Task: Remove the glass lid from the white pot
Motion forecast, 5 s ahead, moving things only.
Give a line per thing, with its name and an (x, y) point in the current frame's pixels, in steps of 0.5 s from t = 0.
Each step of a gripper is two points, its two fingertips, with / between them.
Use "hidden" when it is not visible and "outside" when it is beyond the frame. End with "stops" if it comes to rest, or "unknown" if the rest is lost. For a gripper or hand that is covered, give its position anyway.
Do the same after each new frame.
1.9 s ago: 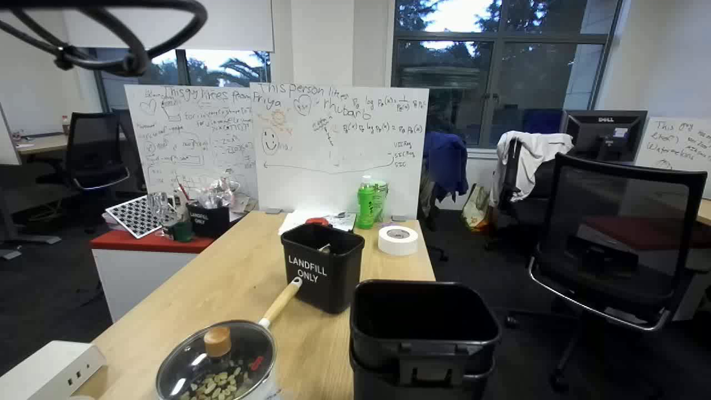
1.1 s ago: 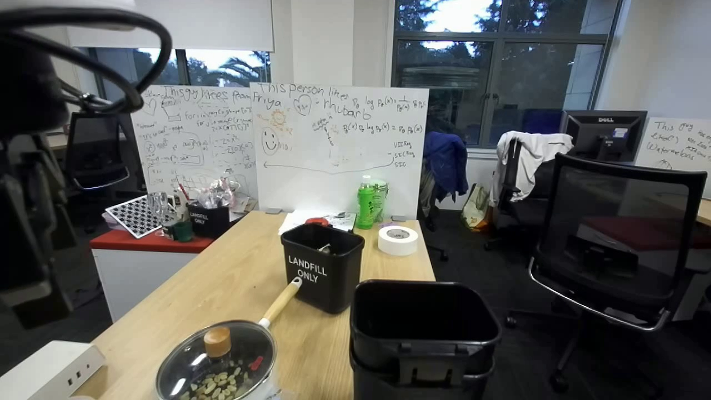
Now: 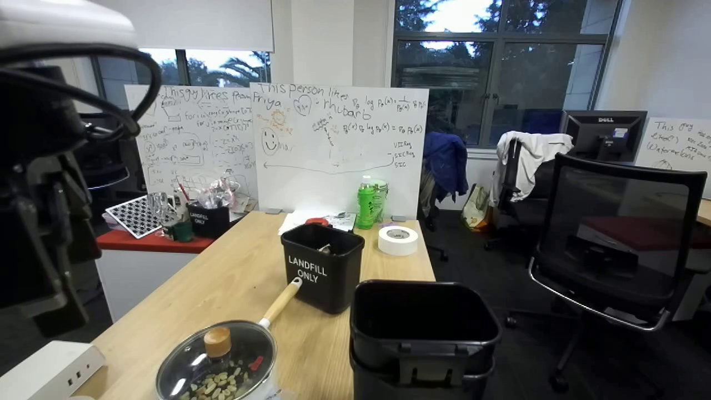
glass lid with wooden knob: (216, 364) (216, 364) (216, 364) (216, 364) (216, 364) (216, 364) (216, 364) (216, 364) (219, 357) (208, 343) (169, 334)
gripper: (77, 324)/(90, 262) (39, 344)/(89, 286) (83, 360)/(149, 311) (115, 363)/(181, 325) (151, 352)/(213, 321) (174, 351)/(235, 324) (184, 355)/(242, 331) (202, 356)/(235, 342) (208, 352)/(233, 342) (210, 318)/(235, 307) (175, 289)/(202, 277)

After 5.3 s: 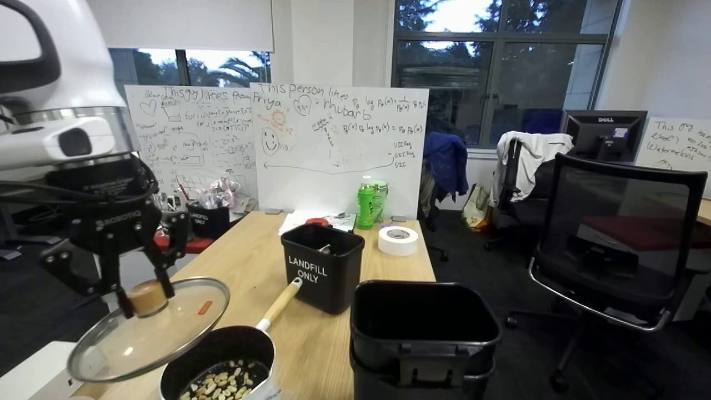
glass lid with wooden knob: (149, 329) (42, 393) hidden hidden hidden hidden hidden hidden hidden hidden hidden
gripper: (136, 311)/(169, 294) outside/(24, 385) outside outside outside outside outside outside outside outside outside

